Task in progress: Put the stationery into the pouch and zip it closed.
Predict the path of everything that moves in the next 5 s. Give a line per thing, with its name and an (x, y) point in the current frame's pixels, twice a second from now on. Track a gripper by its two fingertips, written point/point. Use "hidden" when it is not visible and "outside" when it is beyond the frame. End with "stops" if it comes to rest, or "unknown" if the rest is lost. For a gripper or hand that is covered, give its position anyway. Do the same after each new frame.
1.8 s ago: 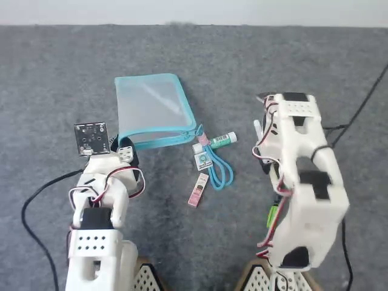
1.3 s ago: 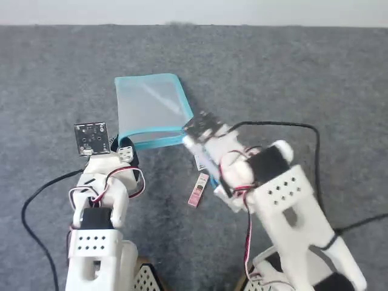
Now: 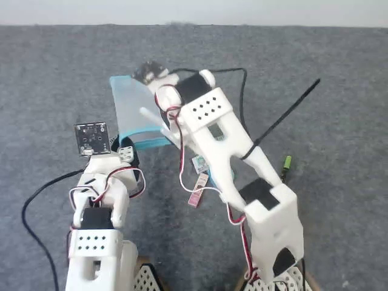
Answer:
white pen: (167, 128) (158, 120) (149, 112) (145, 109) stops
green and black pen: (279, 192) (279, 193) (279, 193) (279, 194) (279, 195) (267, 182) (248, 161) (247, 162) (254, 163) (233, 165) (198, 162)
right gripper: (172, 136)/(178, 130) (214, 161)/(226, 156) (257, 185)/(274, 181) (274, 197)/(291, 194) (274, 200)/(286, 198) (263, 187)/(271, 186) (244, 168)/(254, 166) (240, 174)/(256, 169) (254, 176)/(264, 173) (234, 174)/(241, 169) (200, 169)/(206, 163)

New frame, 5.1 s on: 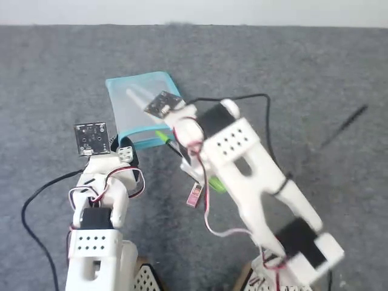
green and black pen: (190, 161) (178, 134) (157, 116) (139, 102) stops
green and white glue stick: hidden (213, 143) (213, 143) (213, 143) (213, 143) (213, 144) (213, 147) (212, 149) (211, 151) stops
right gripper: (193, 168)/(199, 162) (178, 138)/(184, 132) (182, 128)/(193, 118) (191, 127)/(207, 115) (214, 150)/(231, 144) (213, 139)/(230, 141) (222, 139)/(238, 145) (217, 141)/(233, 145) (216, 143)/(232, 145) (235, 150)/(250, 149) (231, 149)/(246, 145)

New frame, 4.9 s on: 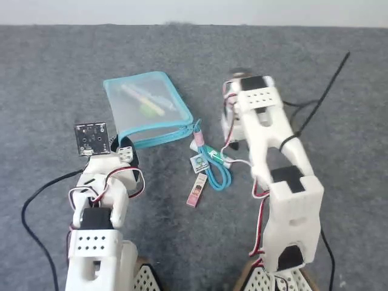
green and white glue stick: (212, 154) (212, 154) (213, 153) hidden hidden hidden hidden hidden (229, 152) (240, 141) (205, 153)
right gripper: (234, 149)/(249, 145) (221, 153)/(234, 142) (215, 162)/(227, 149) (207, 169)/(220, 155) (211, 165)/(222, 154) (218, 159)/(227, 149) (223, 160)/(232, 150) (231, 163)/(239, 153) (238, 166)/(247, 156) (247, 156)/(256, 146) (217, 167)/(225, 158)

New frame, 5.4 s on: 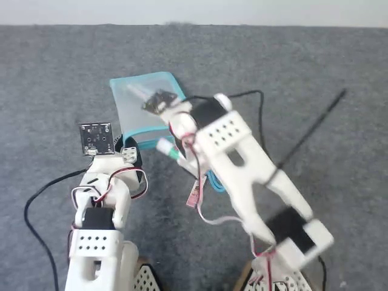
green and white glue stick: (178, 156) (166, 137) (153, 117) (131, 102) stops
pink eraser box: (196, 191) (196, 191) (196, 191) (196, 191) (196, 191) hidden hidden hidden (266, 163) stops
right gripper: (192, 171)/(199, 162) (180, 151)/(188, 142) (168, 130)/(176, 121) (184, 115)/(201, 103) (197, 180)/(214, 167) (196, 195)/(210, 184) (197, 194)/(208, 187) (223, 183)/(235, 178) (249, 172)/(261, 169) (258, 170)/(273, 168) (258, 176)/(272, 173)

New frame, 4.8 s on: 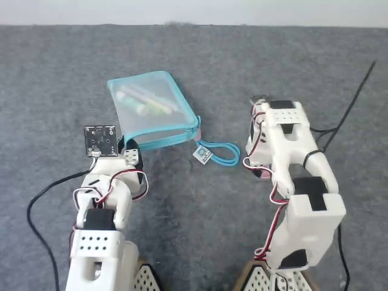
mesh pouch with blue zipper: (152, 110) (152, 110) (152, 110) (152, 110) (152, 110) (148, 108) (144, 106) (144, 105) (143, 105) (147, 109) (147, 109)
white pen: (147, 100) (147, 100) (147, 100) (147, 100) (147, 100) (143, 97) (140, 95) (139, 95) (138, 95) (141, 99) (141, 99)
green and black pen: (144, 102) (144, 102) (144, 102) (144, 102) (144, 102) (141, 100) (137, 98) (137, 98) (136, 98) (139, 102) (139, 102)
pink eraser box: (266, 163) (266, 164) hidden (189, 144) hidden hidden hidden hidden hidden (175, 135) (176, 135)
right gripper: (258, 175)/(273, 172) (259, 178)/(272, 175) (230, 167)/(240, 160) (202, 156)/(210, 148) (182, 143)/(190, 135) (171, 133)/(179, 125) (168, 130)/(176, 122) (168, 130)/(176, 122) (167, 129)/(178, 120) (167, 126)/(181, 115) (198, 116)/(213, 107)

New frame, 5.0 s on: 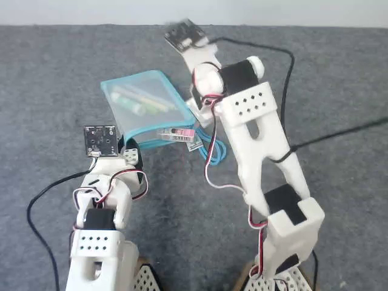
mesh pouch with blue zipper: (147, 109) (147, 109) (147, 109) (148, 109) (147, 114) (142, 124) stops
white pen: (141, 99) (141, 99) (141, 99) (142, 99) (140, 104) (135, 114) stops
green and black pen: (139, 102) (139, 102) (139, 102) (140, 102) (139, 107) (133, 116) stops
green and white glue stick: (128, 104) (128, 104) (128, 104) (128, 104) (127, 108) (123, 117) stops
pink eraser box: (176, 135) (176, 135) (166, 127) (160, 122) (157, 126) (151, 133) stops
left gripper: (123, 136)/(128, 138) (123, 136)/(128, 138) (123, 136)/(128, 138) (123, 136)/(128, 138) (117, 135)/(122, 138) (104, 134)/(110, 137) stops
right gripper: (198, 116)/(213, 107) (202, 135)/(216, 126) (199, 131)/(211, 123) (202, 138)/(213, 130) (208, 151)/(219, 143) (206, 151)/(217, 143) (191, 154)/(206, 141) (184, 151)/(203, 135) (189, 145)/(207, 129) (191, 147)/(210, 129) (193, 144)/(213, 126)

